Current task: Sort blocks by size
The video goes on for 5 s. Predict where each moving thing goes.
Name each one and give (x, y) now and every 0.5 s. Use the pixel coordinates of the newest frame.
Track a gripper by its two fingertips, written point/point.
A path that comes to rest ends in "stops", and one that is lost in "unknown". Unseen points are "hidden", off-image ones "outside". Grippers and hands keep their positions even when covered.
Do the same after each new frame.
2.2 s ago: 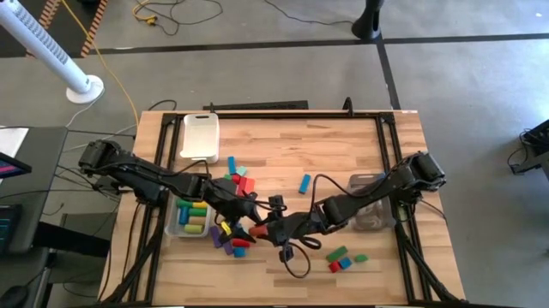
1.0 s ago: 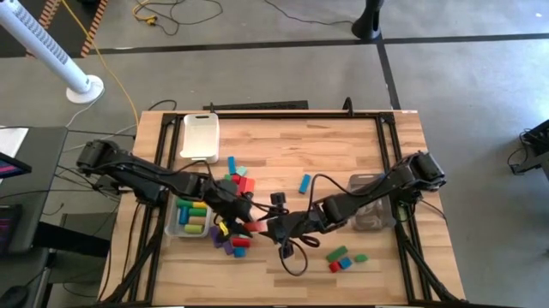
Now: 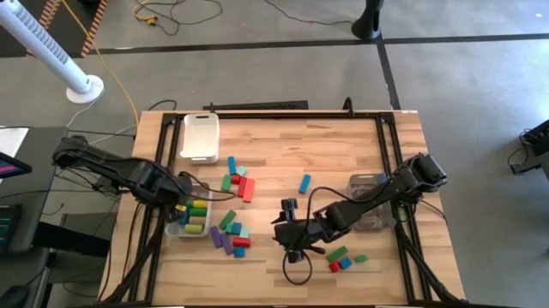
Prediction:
robot's left gripper: (179, 196)/(181, 204) (184, 193)/(187, 202) (217, 192)/(216, 202) (228, 202)/(226, 212) (230, 202)/(228, 213) (231, 201)/(229, 212) (231, 202)/(229, 212) (236, 206)/(234, 217) (240, 208)/(238, 219) (240, 208)/(238, 219) (243, 203)/(242, 213)
robot's right gripper: (273, 238)/(272, 222) (276, 240)/(275, 224) (286, 231)/(286, 216) (302, 208)/(301, 194) (310, 191)/(308, 178) (307, 184)/(304, 172) (305, 188)/(301, 176) (307, 189)/(304, 179) (304, 190)/(302, 182) (304, 190)/(301, 177) (300, 195)/(300, 183)

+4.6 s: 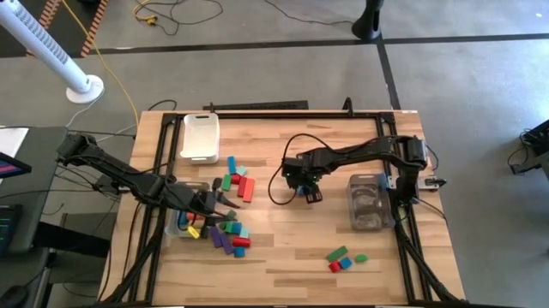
long blue block: (303, 186) hidden hidden (304, 187) hidden hidden hidden hidden hidden (367, 184) (371, 198)
robot's left gripper: (241, 208)/(239, 218) (243, 202)/(242, 212) (243, 200)/(243, 208) (244, 193)/(245, 201) (244, 188)/(246, 196) (244, 187)/(246, 194) (245, 180)/(247, 187) (245, 179)/(247, 186) (245, 178)/(247, 186) (244, 171)/(247, 177) (244, 170)/(247, 177)
robot's right gripper: (307, 190)/(304, 178) (300, 196)/(301, 185) (302, 194)/(310, 186) (298, 183)/(310, 178) (301, 185)/(314, 184) (300, 185)/(312, 183) (301, 191)/(313, 187) (307, 195)/(313, 192) (321, 197)/(327, 194) (370, 196)/(376, 192) (373, 210)/(379, 207)

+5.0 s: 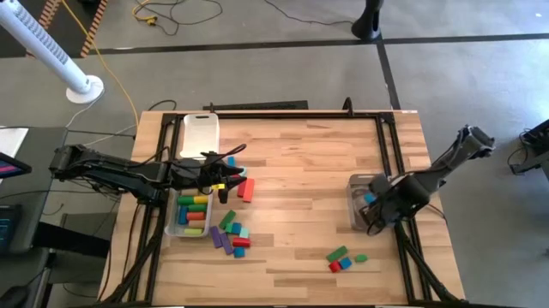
long blue block: (371, 198) hidden hidden hidden hidden hidden (371, 209) stops
robot's left gripper: (244, 170)/(247, 177) (245, 172)/(247, 178) (243, 181)/(245, 188) (230, 193)/(233, 199) (231, 187)/(234, 194) (227, 183)/(230, 190) (241, 178)/(243, 186) (250, 162)/(252, 170) stops
robot's right gripper: (373, 210)/(379, 207) (371, 212)/(382, 207) (361, 207)/(373, 201) (336, 210)/(345, 202) (321, 215)/(330, 205) (325, 221)/(331, 209) (344, 244)/(344, 229) (346, 251)/(345, 236) (345, 259)/(344, 244) (340, 256)/(338, 244) (342, 254)/(340, 242)

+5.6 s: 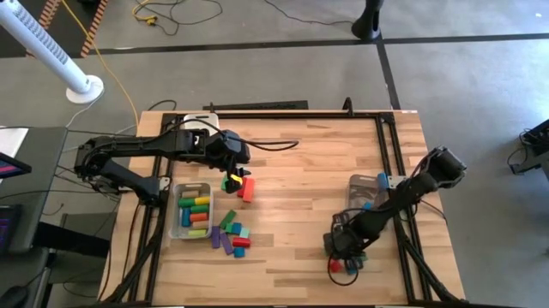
robot's left gripper: (249, 163)/(250, 172) (248, 163)/(250, 172) (249, 163)/(250, 172) (248, 163)/(250, 172) (248, 163)/(250, 172) (249, 163)/(250, 172) (251, 162)/(252, 171) (251, 162)/(252, 171) (252, 162)/(253, 171) (249, 181)/(249, 189) (238, 190)/(236, 197)
robot's right gripper: (341, 255)/(339, 242) (344, 250)/(341, 237) (340, 252)/(336, 240) (339, 257)/(334, 245) (339, 257)/(335, 245) (329, 241)/(327, 234) (338, 218)/(338, 211) (364, 207)/(366, 200) (375, 215)/(377, 209) (366, 217)/(372, 207) (364, 218)/(372, 206)

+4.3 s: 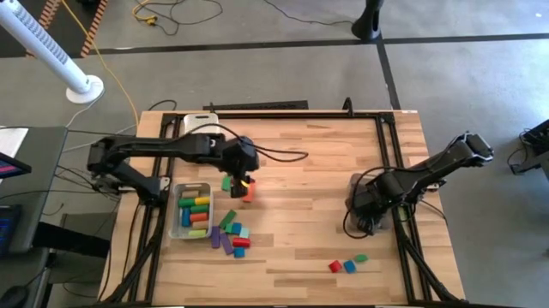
orange-red rectangular block: (249, 190) (249, 190) (251, 191) (256, 192) (259, 192) (259, 192) (258, 191) (258, 188) (263, 184) (271, 183) (279, 182)
robot's left gripper: (254, 172)/(254, 181) (240, 187)/(239, 195) (236, 196)/(235, 203) (253, 197)/(253, 204) (253, 188)/(250, 195) (256, 180)/(251, 188) (256, 184)/(250, 193) (254, 184)/(251, 189) (267, 176)/(264, 182) (285, 173)/(283, 176) (283, 180)/(280, 183)
robot's right gripper: (368, 218)/(371, 211) (364, 218)/(372, 206) (363, 217)/(371, 205) (362, 216)/(370, 204) (362, 218)/(370, 205) (360, 216)/(368, 204) (358, 213)/(366, 201) (358, 212)/(366, 200) (345, 204)/(351, 190) (312, 198)/(313, 181) (296, 185)/(296, 167)

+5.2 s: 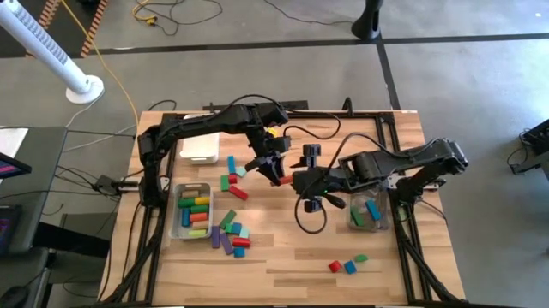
orange-red rectangular block: (282, 181) (281, 182) (283, 182) (324, 191) (350, 199) hidden (368, 210) hidden hidden hidden hidden
red cylinder block: (238, 192) (238, 192) (238, 192) (238, 192) (238, 192) (238, 192) (238, 192) (238, 192) (239, 193) (250, 190) (263, 186)
robot's left gripper: (283, 182)/(279, 184) (283, 183)/(279, 185) (284, 179)/(279, 183) (271, 165)/(268, 172) (242, 170)/(238, 182) (233, 176)/(229, 188) (238, 187)/(232, 197) (239, 190)/(234, 198) (239, 188)/(236, 195) (238, 190)/(236, 194) (254, 181)/(252, 186)
robot's right gripper: (290, 186)/(290, 168) (289, 183)/(288, 178) (291, 186)/(291, 180) (333, 193)/(334, 188) (357, 204)/(360, 199) (372, 213)/(375, 208) (374, 217)/(377, 213) (370, 213)/(374, 210) (366, 206)/(371, 203) (369, 208)/(376, 203) (352, 205)/(360, 196)

